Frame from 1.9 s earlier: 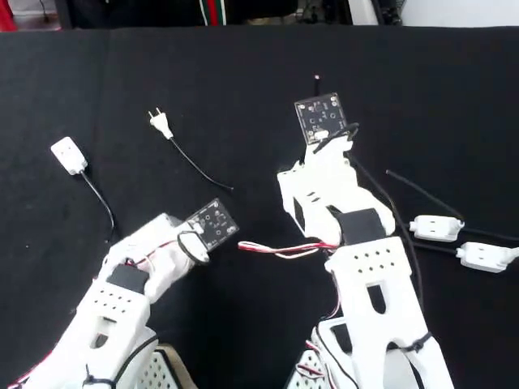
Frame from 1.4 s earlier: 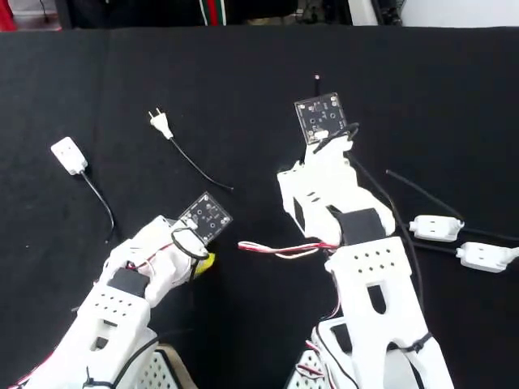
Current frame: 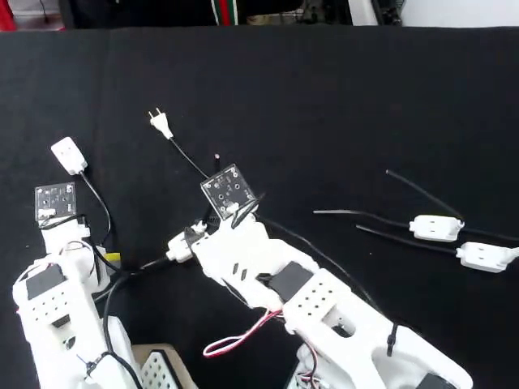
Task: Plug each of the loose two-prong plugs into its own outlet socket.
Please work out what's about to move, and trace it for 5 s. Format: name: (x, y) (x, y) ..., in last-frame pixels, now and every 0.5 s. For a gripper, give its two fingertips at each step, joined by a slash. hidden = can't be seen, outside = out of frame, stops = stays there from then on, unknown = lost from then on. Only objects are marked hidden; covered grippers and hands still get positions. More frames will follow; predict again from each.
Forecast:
white outlet socket with black cord: (174, 252) (174, 252) (175, 252) (171, 262) (173, 278) (175, 270) hidden hidden hidden hidden (435, 209)
white two-prong plug with black cord: (209, 209) (208, 210) (205, 203) (196, 212) (180, 238) (182, 229) (283, 207) (385, 185) (454, 174) (462, 180) (469, 186)
white socket with inserted plug: (435, 227) (435, 227) (435, 227) (435, 227) (435, 227) (435, 227) (458, 232) (482, 236) (503, 246) stops
white socket with inserted plug: (483, 256) (483, 256) (483, 256) (483, 256) (483, 256) (483, 256) (484, 258) (486, 260) (498, 275) (493, 278) (488, 282)
right gripper: (191, 230)/(204, 221) (192, 229)/(205, 220) (193, 220)/(206, 212) (185, 230)/(199, 221) (181, 254)/(191, 243) (188, 246)/(198, 236) (285, 229)/(296, 224) (383, 211)/(395, 212) (444, 204)/(457, 207) (403, 175)/(425, 175) (361, 145)/(394, 143)

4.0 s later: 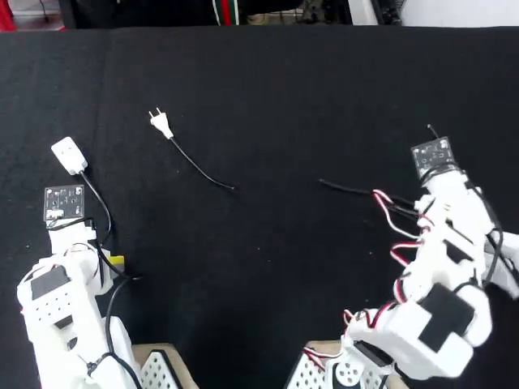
white two-prong plug with black cord: (454, 174) (462, 180) (469, 186) (477, 184) (469, 177) (468, 178) stops
white two-prong plug with black cord: (178, 148) (178, 148) (178, 148) (178, 148) (178, 148) (184, 153) (218, 171) (243, 186) (232, 185) stops
white socket with inserted plug: (498, 275) (493, 278) (488, 282) stops
left gripper: (74, 255)/(122, 259) (74, 255)/(122, 259) (74, 255)/(122, 259) (73, 255)/(122, 261) (73, 256)/(122, 262) (73, 252)/(122, 256) (67, 230)/(119, 229) (61, 203)/(113, 195) (50, 156)/(99, 139) (50, 159)/(89, 142) (63, 159)/(86, 148)
right gripper: (444, 204)/(457, 207) (403, 175)/(425, 175) (361, 145)/(394, 143) (265, 159)/(297, 146) (197, 188)/(219, 173) (203, 192)/(212, 186) (242, 204)/(251, 198) (271, 215)/(279, 209) (255, 220)/(263, 215) stops

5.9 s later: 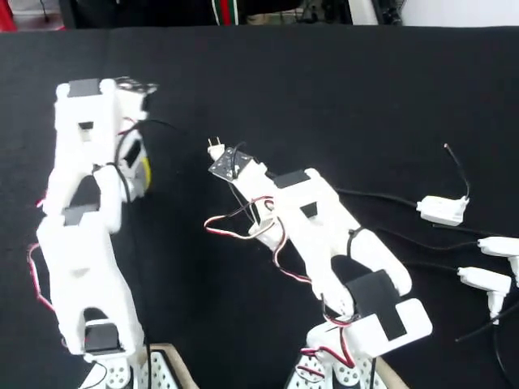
white outlet socket with black cord: hidden hidden hidden (148, 266) (140, 261) hidden hidden (150, 264) (146, 262) (142, 260) (140, 258)
left gripper: (130, 178)/(147, 183) (154, 235)/(169, 246) (157, 246)/(172, 261) (163, 251)/(180, 267) (155, 245)/(171, 261) (144, 236)/(160, 251) (135, 229)/(151, 242) (157, 241)/(173, 256) (162, 239)/(178, 254) (155, 233)/(172, 248) (152, 238)/(168, 254)
right gripper: (253, 222)/(261, 216) (267, 219)/(275, 213) stops

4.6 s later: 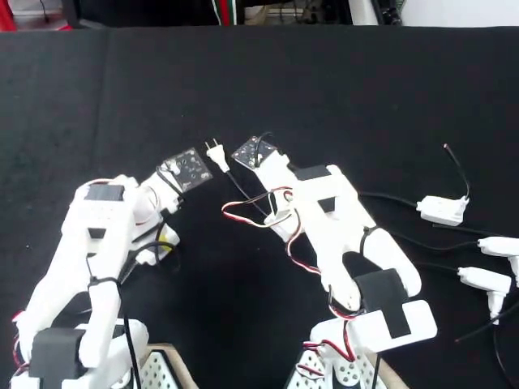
white outlet socket with black cord: (142, 259) (139, 258) (148, 261) (138, 263) hidden hidden hidden (154, 254) (155, 254) stops
left gripper: (154, 233)/(170, 247) (152, 240)/(168, 256) (163, 245)/(179, 261) (147, 245)/(162, 260) (145, 241)/(161, 255) (162, 239)/(179, 254) (164, 237)/(182, 253) (165, 235)/(185, 251) (145, 238)/(171, 252) (111, 245)/(145, 254) (77, 251)/(120, 257)
right gripper: (267, 219)/(275, 213) (267, 219)/(275, 213) (267, 219)/(275, 213) (267, 219)/(275, 213) (267, 219)/(275, 213) (267, 219)/(275, 213) (267, 219)/(275, 213) (267, 219)/(275, 213) (255, 210)/(266, 201) (235, 195)/(252, 182) (216, 180)/(238, 162)

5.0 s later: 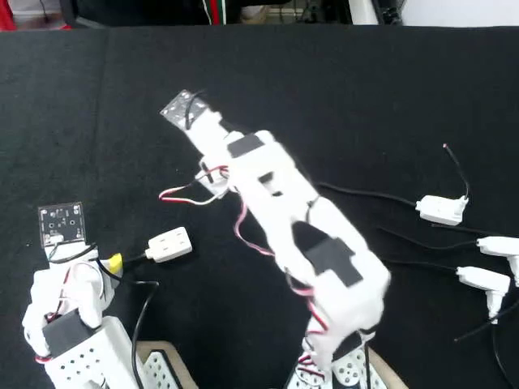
white two-prong plug with black cord: hidden hidden (255, 182) (274, 194) (285, 208) (285, 208) (285, 199) (266, 165) (272, 165) (273, 165) (268, 164)
left gripper: (77, 251)/(120, 257) (80, 254)/(123, 262) (81, 255)/(124, 263) (86, 257)/(129, 267) (93, 259)/(136, 273) stops
right gripper: (216, 180)/(238, 162) (219, 173)/(234, 161) (238, 181)/(243, 172) (260, 202)/(260, 190) (274, 218)/(274, 203) (269, 223)/(273, 205) (264, 207)/(269, 199) (251, 182)/(259, 174) (253, 180)/(263, 178) (249, 180)/(263, 182) (244, 182)/(256, 186)

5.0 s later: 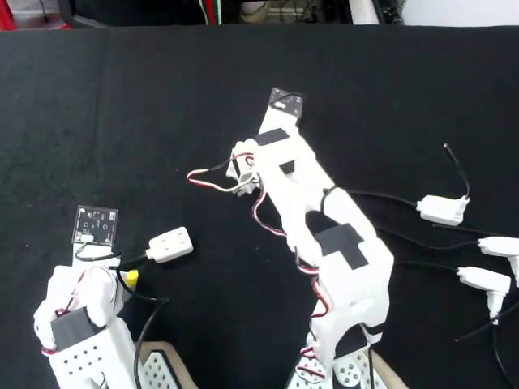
white two-prong plug with black cord: (268, 164) (255, 166) (261, 207) (260, 209) (258, 205) (248, 174) (226, 146) (230, 167) (234, 189) (244, 181) (256, 167)
left gripper: (93, 259)/(137, 273) (93, 259)/(137, 273) (93, 259)/(137, 273) (93, 259)/(137, 273) (93, 259)/(137, 273) (93, 259)/(137, 273) (100, 254)/(144, 269) (134, 227)/(180, 246) (168, 201)/(216, 224) (163, 205)/(209, 233) (148, 217)/(192, 251)
right gripper: (244, 182)/(256, 186) (241, 188)/(253, 188) (261, 228)/(273, 222) (262, 232)/(275, 226) (262, 229)/(274, 223) (253, 203)/(265, 197) (236, 188)/(248, 182) (220, 198)/(236, 192) (204, 207)/(225, 202) (220, 201)/(239, 196) (245, 191)/(259, 186)

